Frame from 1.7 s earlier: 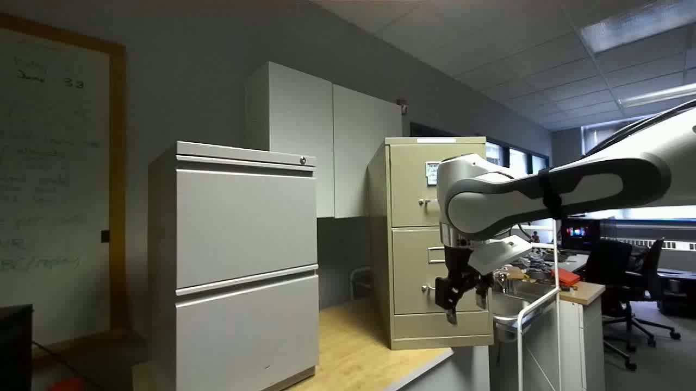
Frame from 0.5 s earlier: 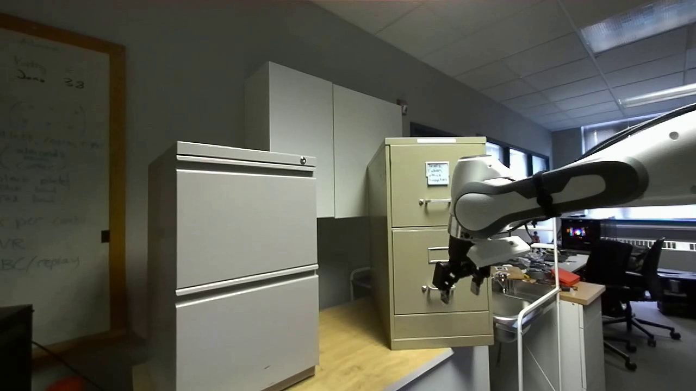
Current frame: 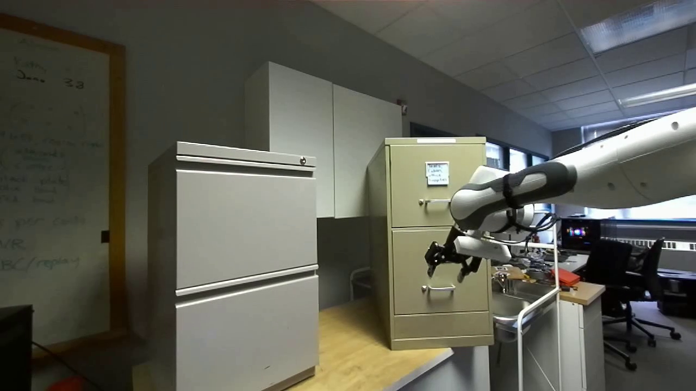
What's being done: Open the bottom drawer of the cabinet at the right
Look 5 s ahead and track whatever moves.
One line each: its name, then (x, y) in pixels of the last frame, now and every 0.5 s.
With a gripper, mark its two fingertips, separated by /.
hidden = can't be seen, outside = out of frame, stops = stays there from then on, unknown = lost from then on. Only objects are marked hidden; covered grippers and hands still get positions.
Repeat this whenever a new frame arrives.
gripper: (459, 280)/(432, 276) (448, 287)/(424, 272) (451, 292)/(431, 273) (458, 295)/(440, 275) (458, 292)/(442, 272) (449, 297)/(433, 277) (437, 303)/(427, 290) (429, 294)/(428, 293) (433, 296)/(431, 294) (462, 317)/(451, 300) (470, 316)/(458, 292)

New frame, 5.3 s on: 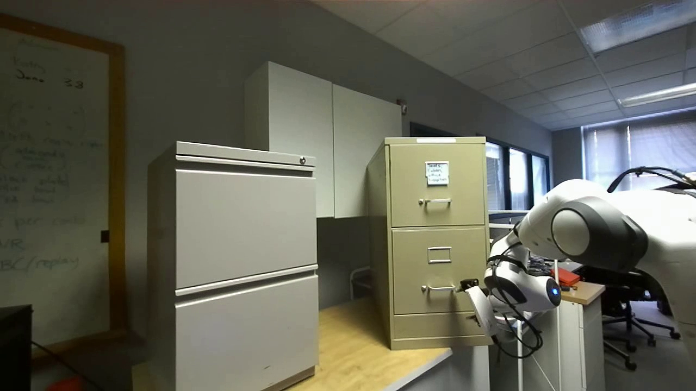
gripper: (469, 316)/(458, 292) (479, 321)/(467, 296) (491, 314)/(480, 289) (490, 297)/(480, 273) (479, 283)/(469, 260) (462, 283)/(453, 261) (448, 297)/(440, 275) (439, 305)/(431, 284) (434, 299)/(430, 291) (435, 294)/(434, 294) (440, 296)/(439, 295)

